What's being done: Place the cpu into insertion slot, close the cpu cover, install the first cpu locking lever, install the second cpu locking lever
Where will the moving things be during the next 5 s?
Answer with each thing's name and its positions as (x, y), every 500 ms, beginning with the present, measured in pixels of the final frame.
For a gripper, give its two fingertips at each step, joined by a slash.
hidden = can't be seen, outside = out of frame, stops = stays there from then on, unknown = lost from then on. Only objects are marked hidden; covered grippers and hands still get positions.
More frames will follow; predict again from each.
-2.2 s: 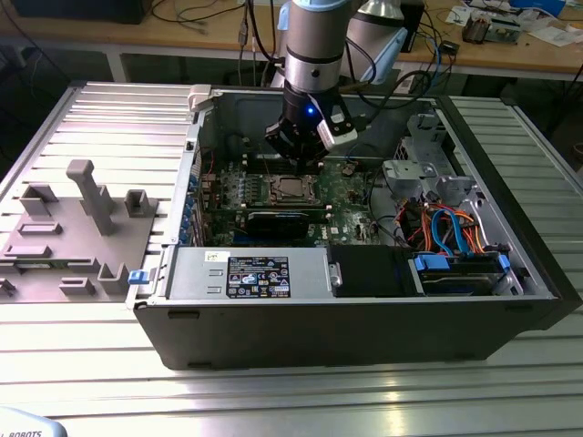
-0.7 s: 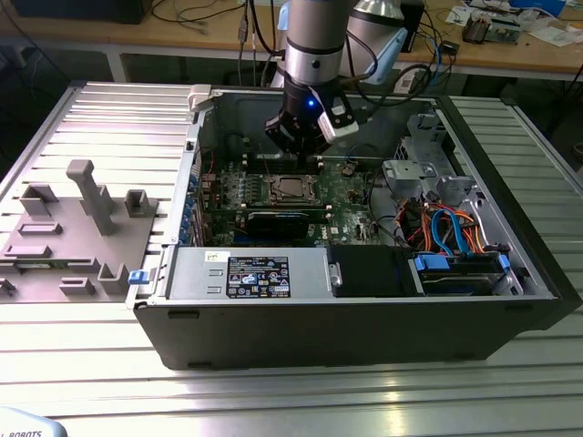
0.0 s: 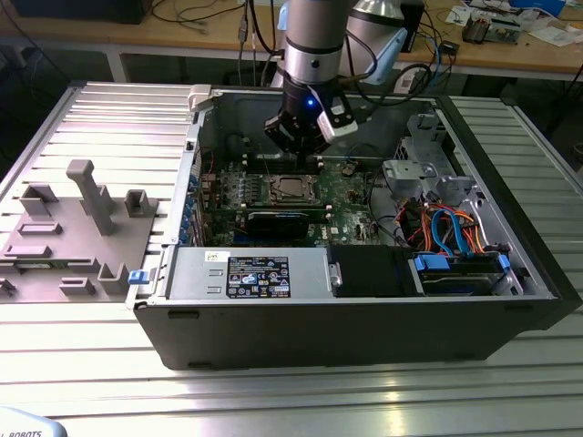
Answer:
gripper: (300, 168)/(300, 168) (299, 167)/(298, 167) (297, 167)/(296, 167) (296, 167)/(296, 167) (295, 167)/(294, 167) (294, 167)/(294, 167) (293, 167)/(293, 167) (292, 167)/(292, 167) stops

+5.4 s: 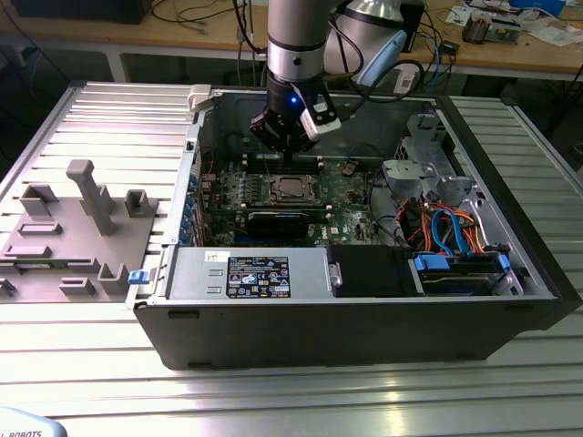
gripper: (287, 166)/(287, 166) (287, 165)/(286, 165) (286, 165)/(286, 165) (285, 164)/(285, 164) (283, 163)/(283, 163) (280, 163)/(280, 163) (277, 163)/(277, 163) (275, 163)/(275, 163) (272, 163)/(272, 163) (269, 163)/(268, 163) (266, 163)/(266, 162)

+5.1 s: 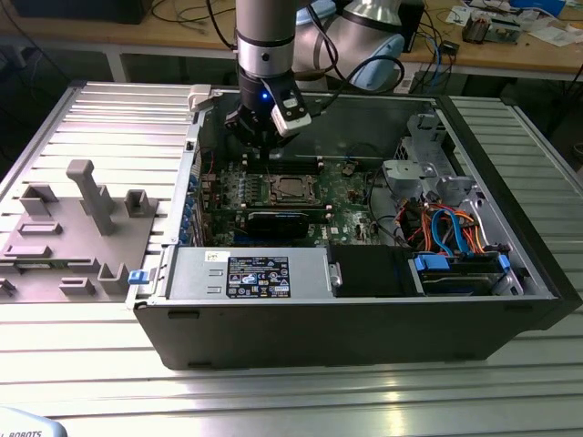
gripper: (265, 162)/(265, 162) (263, 162)/(263, 162) (261, 162)/(261, 162) (258, 162)/(258, 162) (254, 162)/(254, 162) (251, 162)/(251, 162) (250, 162)/(250, 162) (250, 160)/(250, 160) (252, 151)/(251, 151) (264, 151)/(263, 151) (266, 151)/(266, 151)

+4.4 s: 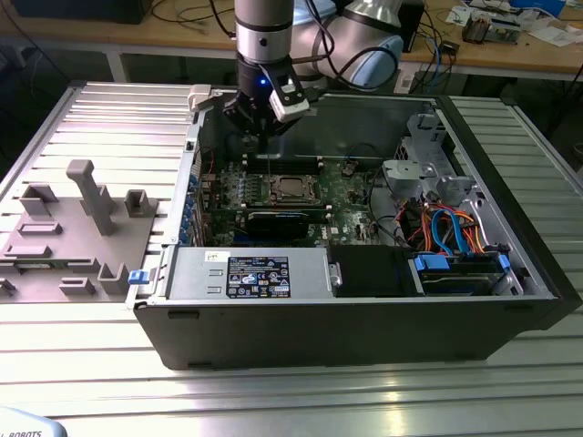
metal CPU locking lever: (269, 164) (270, 163) (276, 164) (285, 166) stops
gripper: (263, 151)/(263, 151) (265, 151)/(265, 151) (268, 151)/(267, 151) (270, 151)/(270, 151) (273, 151)/(272, 151) (275, 151)/(275, 151) (276, 151)/(276, 151) (278, 151)/(278, 151) (279, 151)/(279, 151) stops

